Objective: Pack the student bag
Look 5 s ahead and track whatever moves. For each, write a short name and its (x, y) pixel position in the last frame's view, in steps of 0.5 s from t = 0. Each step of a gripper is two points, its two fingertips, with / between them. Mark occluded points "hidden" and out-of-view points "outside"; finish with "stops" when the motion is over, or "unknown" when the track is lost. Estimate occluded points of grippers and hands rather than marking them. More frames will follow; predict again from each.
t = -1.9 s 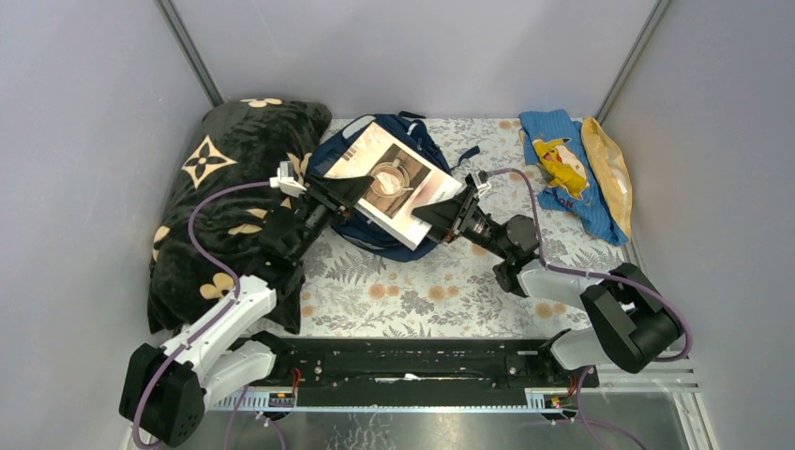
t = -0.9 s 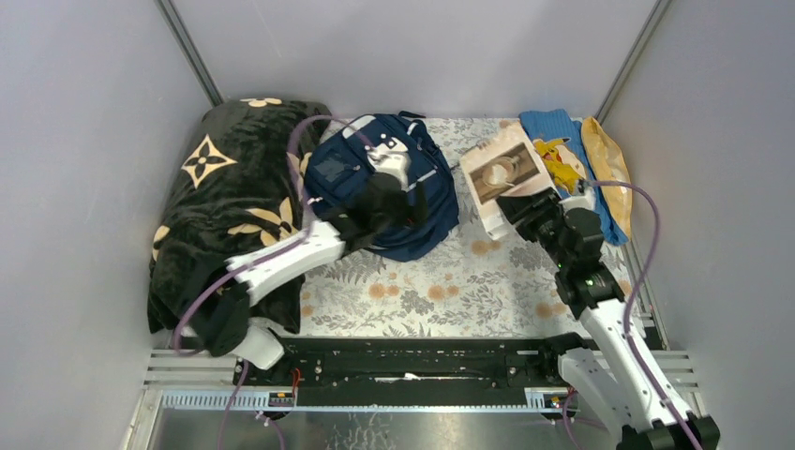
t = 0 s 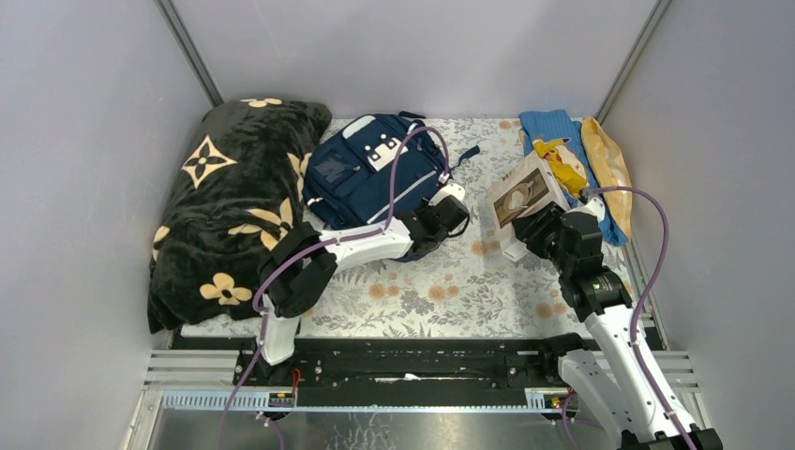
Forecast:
book with coffee cup cover: (529, 200) (498, 198) (449, 204) (409, 204) hidden hidden hidden hidden hidden hidden hidden
navy blue backpack: (378, 183) (383, 188) (383, 189) (384, 191) (384, 193) (384, 195) (388, 192) (393, 188) (396, 187) (409, 189) (415, 190)
robot's left gripper: (420, 225)/(426, 228) (405, 182)/(405, 182) (380, 145)/(380, 145) (386, 154)/(386, 154) (391, 169)/(391, 169) (386, 170)/(386, 170) (408, 171)/(408, 171) (433, 215)/(458, 218) (335, 235)/(360, 224) (353, 226)/(376, 219) (366, 230)/(388, 228)
robot's right gripper: (515, 220)/(526, 228) (492, 216)/(502, 221) (449, 224)/(455, 230) (405, 210)/(411, 218) (358, 183)/(364, 192) (370, 191)/(384, 210) (436, 226)/(455, 239) (476, 216)/(503, 228) (457, 184)/(480, 197) (473, 207)/(473, 207) (476, 210)/(487, 219)

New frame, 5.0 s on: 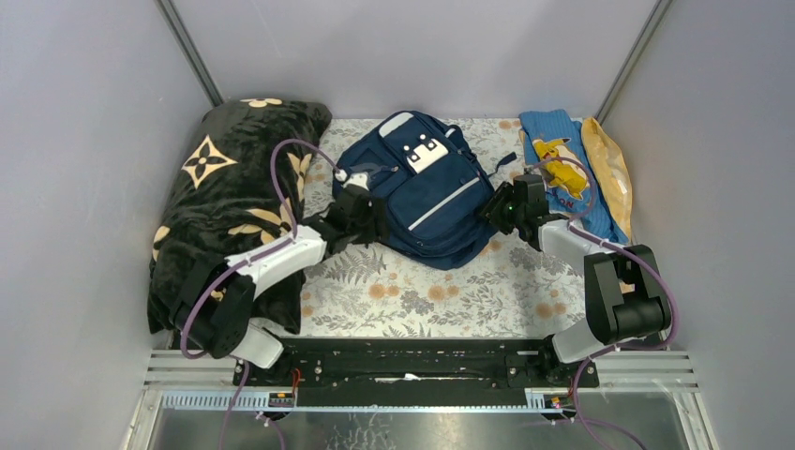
robot's left gripper: (367, 233)/(389, 231) (358, 245)/(375, 244) (369, 239)/(374, 238) (394, 256)/(394, 256) (448, 272)/(453, 273) (395, 258)/(419, 254) (399, 266)/(420, 251) (412, 256)/(415, 254) (411, 254)/(411, 254) (364, 236)/(364, 236) (374, 263)/(397, 251)
robot's right gripper: (476, 210)/(486, 219) (475, 209)/(486, 218) (474, 210)/(485, 218) (472, 215)/(483, 224) (471, 219)/(481, 228) (481, 221)/(502, 233) (449, 282)/(470, 287) (432, 271)/(448, 275) (440, 270)/(440, 270) (445, 270)/(445, 270) (443, 280)/(443, 280)

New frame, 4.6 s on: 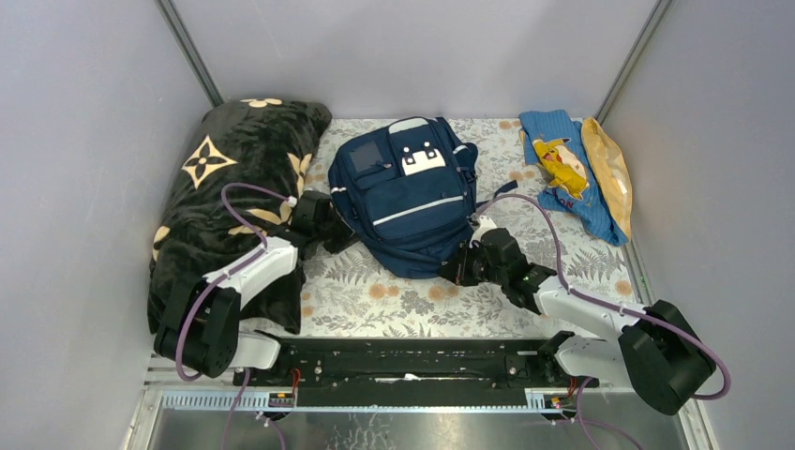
navy blue backpack: (405, 195) (405, 196) (405, 196) (406, 201) (405, 214) (406, 218) (408, 218) (410, 218) (404, 222) (402, 218) (407, 209)
robot's left gripper: (360, 235)/(360, 235) (385, 278)/(411, 265) (397, 270)/(415, 256) (390, 252)/(390, 252) (333, 253)/(336, 250) (390, 258)/(412, 267) (419, 257)/(439, 274) (433, 266)/(433, 266) (405, 263)/(405, 263) (394, 267)/(394, 267) (435, 229)/(445, 234)
robot's right gripper: (442, 272)/(442, 272) (443, 280)/(443, 280) (443, 280)/(443, 280) (443, 272)/(443, 272) (448, 280)/(448, 280) (451, 283)/(451, 283) (450, 282)/(450, 282) (451, 280)/(451, 280) (450, 265)/(450, 265) (455, 253)/(455, 253) (470, 210)/(486, 215)

